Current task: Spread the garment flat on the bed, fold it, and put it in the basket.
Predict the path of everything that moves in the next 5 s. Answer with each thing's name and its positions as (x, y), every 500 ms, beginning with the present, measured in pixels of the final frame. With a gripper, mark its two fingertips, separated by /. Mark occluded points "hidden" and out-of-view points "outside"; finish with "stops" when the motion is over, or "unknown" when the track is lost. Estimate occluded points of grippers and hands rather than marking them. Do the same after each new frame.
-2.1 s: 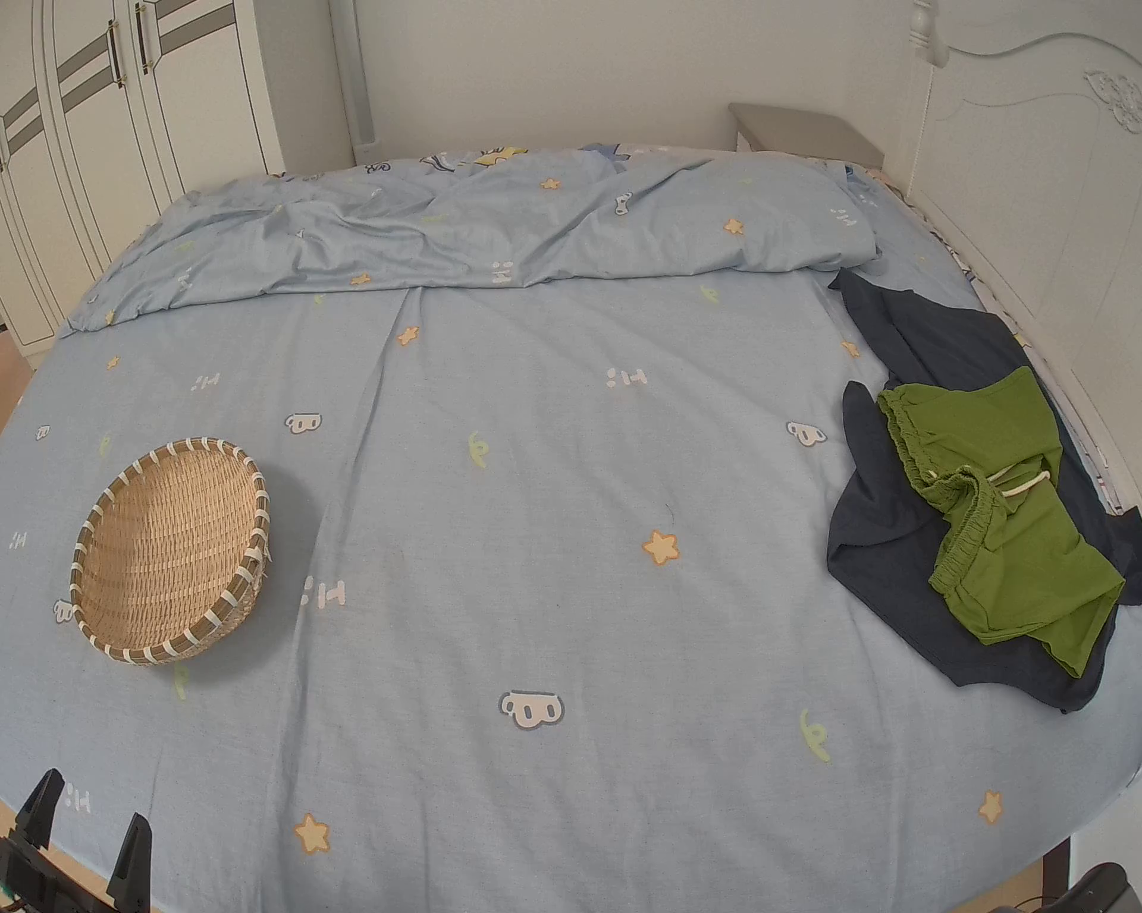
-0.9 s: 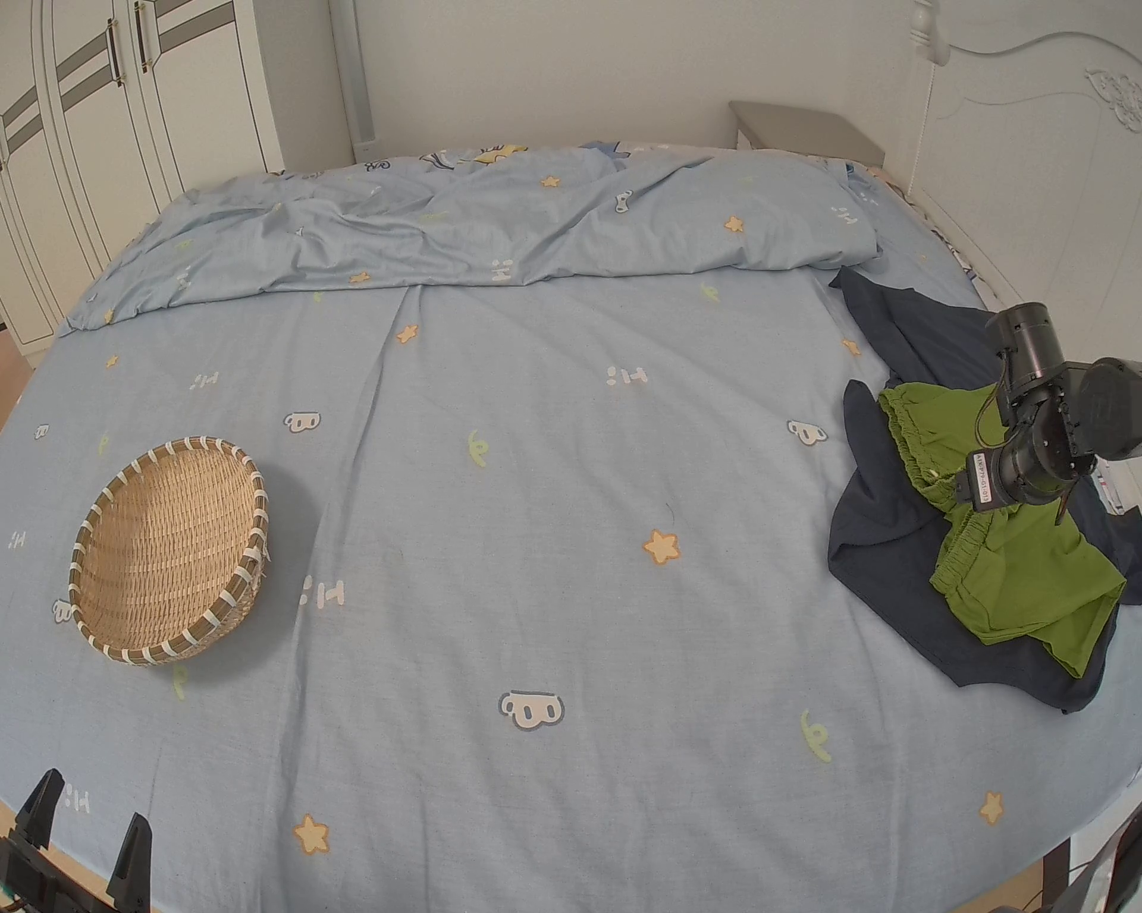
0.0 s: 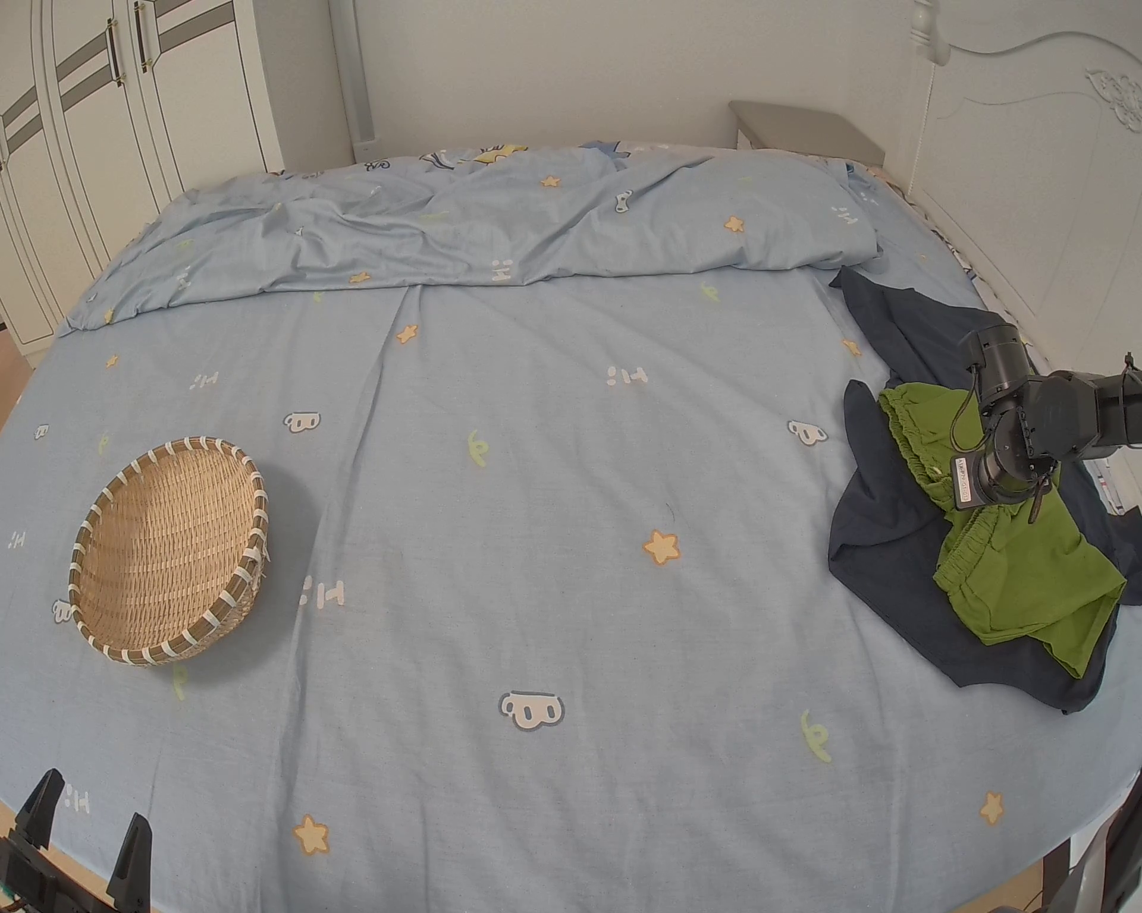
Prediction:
green shorts: (1001, 517) (1003, 515) (969, 524) (914, 547) (732, 594) (723, 628) stops
robot's left gripper: (54, 766)/(135, 812) (54, 766)/(135, 812) (54, 766)/(135, 812) (54, 766)/(135, 812) (54, 766)/(135, 813) (54, 766)/(135, 813) (34, 751)/(108, 795) (26, 645)/(80, 707) (223, 647)/(284, 678) (335, 673)/(400, 686) (367, 720)/(428, 743)
robot's right gripper: (974, 493)/(995, 488) (969, 484)/(977, 483) (933, 446)/(941, 446) (800, 432)/(811, 436) (532, 473)/(548, 478) (420, 594)/(537, 603) (453, 610)/(598, 617) (627, 394)/(747, 468) (865, 436)/(924, 503) (889, 514)/(936, 553) (892, 523)/(938, 561)

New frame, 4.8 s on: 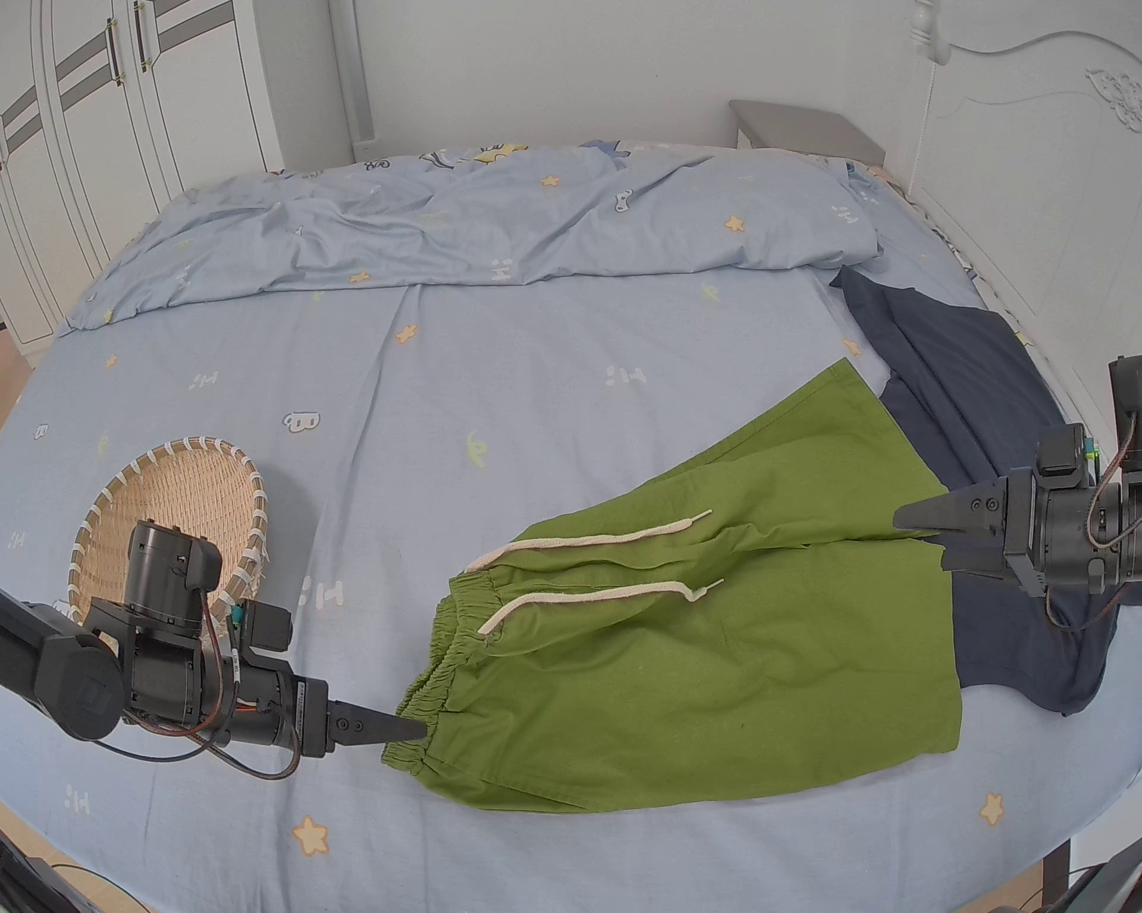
green shorts: (717, 628) (717, 628) (717, 629) (699, 637) (671, 646) (660, 646) (655, 649) (652, 654) (637, 684) (624, 718) (619, 735)
robot's left gripper: (355, 705)/(417, 721) (378, 730)/(440, 755) (406, 735)/(448, 750) (394, 759)/(400, 761) (347, 758)/(350, 758) (328, 742)/(331, 741) (328, 739)/(331, 739) (321, 733)/(324, 732) (286, 784)/(289, 781) (276, 854)/(281, 854) (283, 878)/(288, 879)
robot's right gripper: (891, 522)/(938, 560) (890, 527)/(937, 564) (889, 531)/(936, 568) (882, 623)/(931, 635) (894, 721)/(937, 723) (868, 767)/(908, 775) (846, 772)/(881, 782) (865, 786)/(868, 787) (863, 821)/(867, 821) (877, 841)/(881, 840) (873, 847)/(877, 846)

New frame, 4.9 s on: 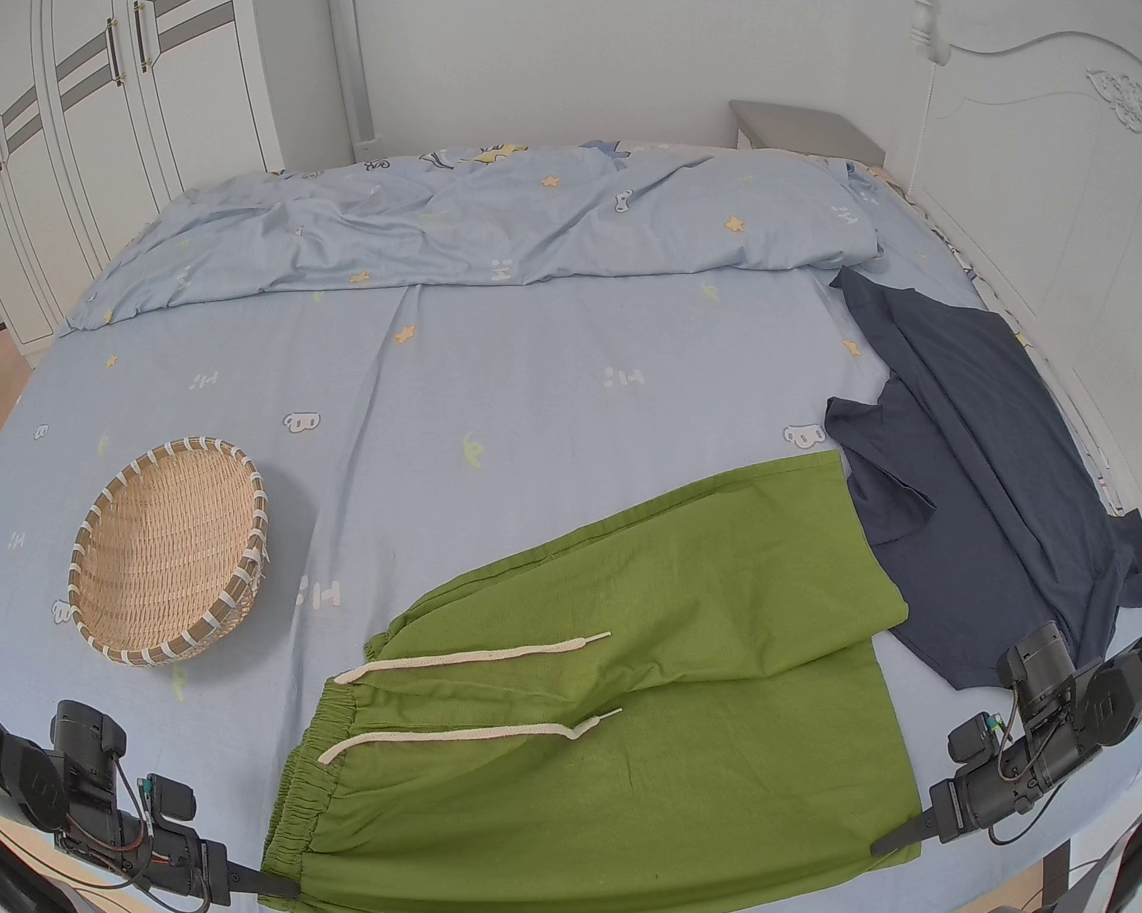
robot's left gripper: (282, 881)/(287, 882) (267, 878)/(312, 885) (238, 815)/(279, 801) (254, 662)/(291, 608) (322, 675)/(370, 623) (359, 689)/(411, 638) (391, 733)/(453, 689) (427, 795)/(500, 766) (337, 751)/(390, 703) (355, 746)/(406, 696) (374, 723)/(426, 671)
robot's right gripper: (874, 847)/(878, 846) (850, 846)/(894, 836) (871, 796)/(914, 786) (896, 648)/(935, 643) (899, 601)/(938, 599) (898, 601)/(936, 599) (898, 602)/(937, 600) (897, 605)/(936, 603) (894, 608)/(933, 604) (889, 615)/(928, 610) (887, 618)/(926, 613)

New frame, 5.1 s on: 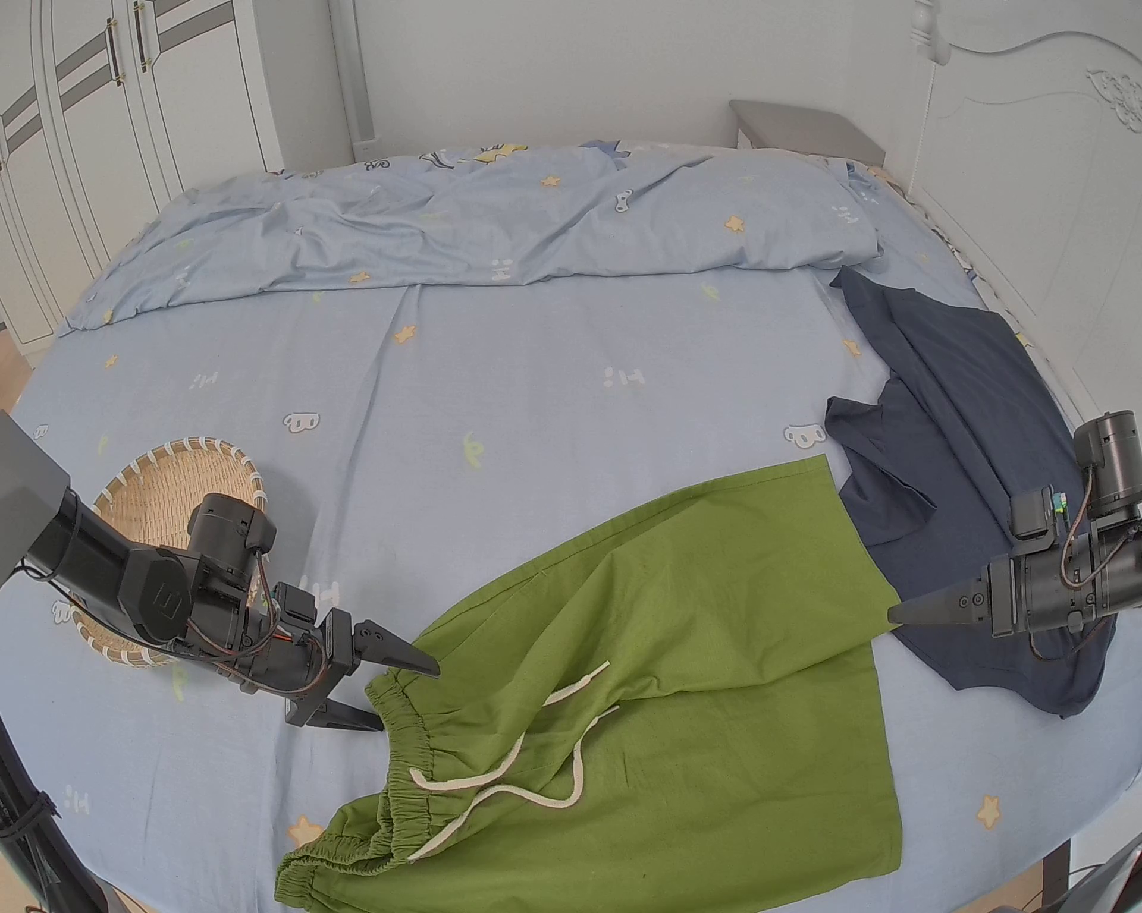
green shorts: (633, 738) (633, 738) (623, 729) (607, 712) (597, 699) (596, 697) (596, 697) (592, 690) (583, 653) (580, 659) (578, 665)
robot's left gripper: (378, 715)/(430, 664) (399, 684)/(408, 675) (392, 635)/(398, 629) (372, 544)/(378, 537) (353, 519)/(359, 513) (352, 519)/(358, 512) (349, 519)/(355, 513) (346, 505)/(353, 499) (312, 481)/(318, 474) (299, 480)/(304, 474) (288, 501)/(330, 458)
robot's right gripper: (887, 618)/(926, 613) (883, 622)/(923, 618) (883, 598)/(923, 595) (849, 465)/(891, 472) (798, 453)/(841, 459) (778, 467)/(821, 471) (794, 478)/(797, 479) (783, 443)/(787, 443) (759, 368)/(763, 369) (741, 375)/(745, 376) (709, 394)/(758, 400)

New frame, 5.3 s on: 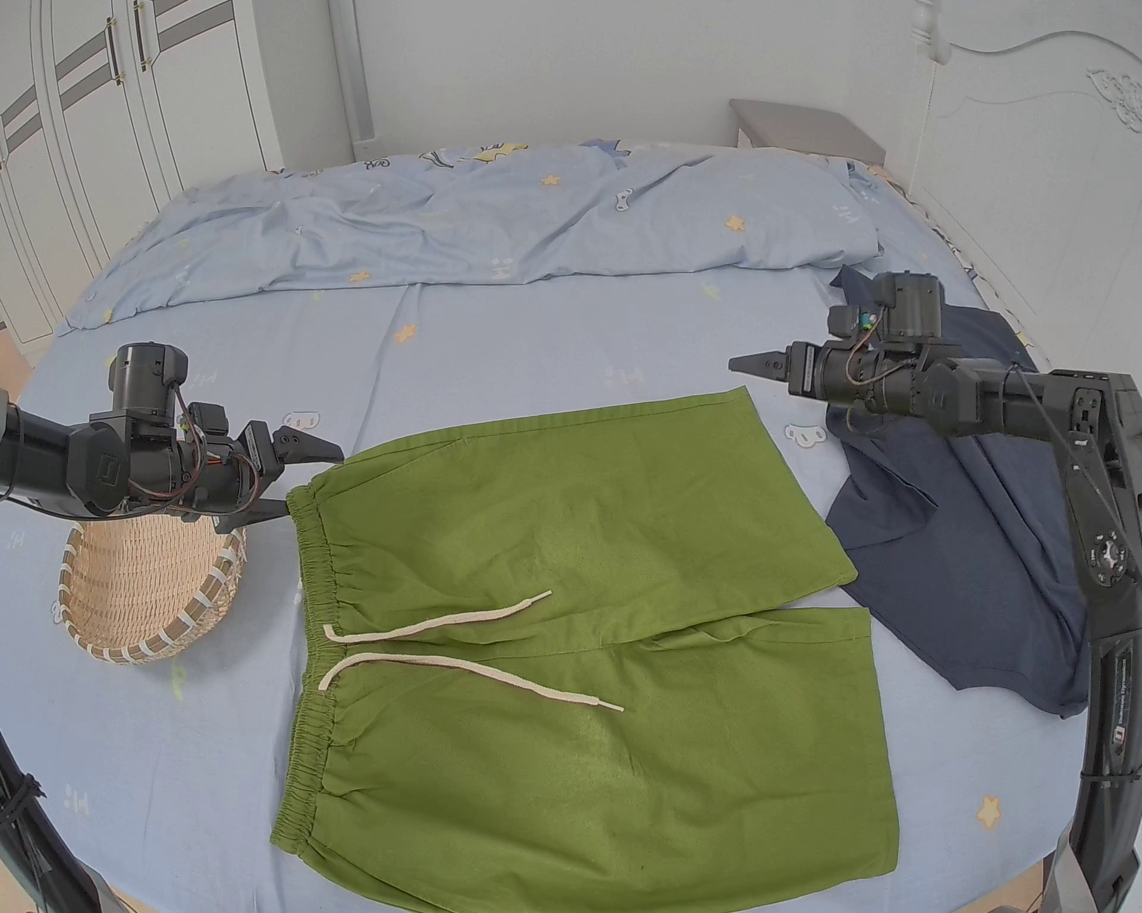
robot's left gripper: (286, 501)/(334, 451) (266, 508)/(316, 455) (253, 680)/(304, 634) (246, 817)/(302, 797) (272, 838)/(323, 810) (277, 827)/(321, 792) (283, 829)/(330, 798) (308, 821)/(312, 819) (302, 832)/(307, 829) stops
robot's right gripper: (728, 368)/(780, 378) (796, 395)/(848, 412) (846, 592)/(894, 599) (856, 698)/(902, 691) (856, 698)/(901, 689) (853, 705)/(899, 695) (853, 704)/(899, 695) (850, 706)/(896, 697) (857, 818)/(904, 803) (838, 862)/(886, 841) (809, 884)/(854, 862)

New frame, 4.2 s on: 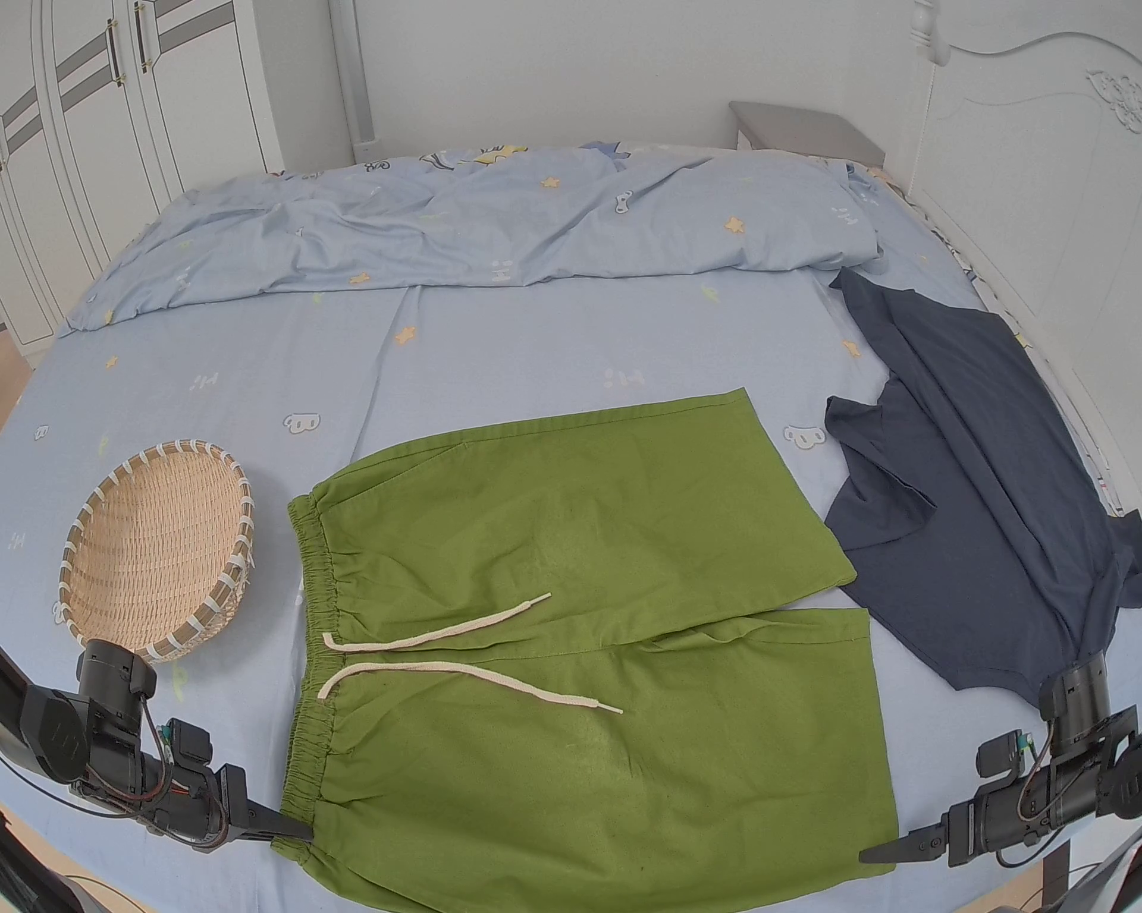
green shorts: (578, 669) (578, 669) (578, 670) (578, 671) (578, 671) (578, 671) (580, 639) (582, 586) (585, 533) (580, 523) (574, 524)
robot's left gripper: (299, 829)/(305, 826) (298, 826)/(303, 824) (298, 825)/(303, 822) (297, 823)/(301, 821) (295, 824)/(300, 821) (284, 834)/(290, 831) (262, 733)/(266, 726) (269, 556)/(273, 547) (281, 502)/(284, 493) stops
robot's right gripper: (856, 856)/(903, 837) (819, 871)/(868, 848) (811, 882)/(855, 864) (829, 877)/(866, 866) (853, 875)/(857, 874) (873, 873)/(877, 871) (893, 706)/(897, 706) (873, 456)/(877, 460) (827, 369)/(831, 372) (804, 377)/(808, 380) (793, 368)/(797, 371)

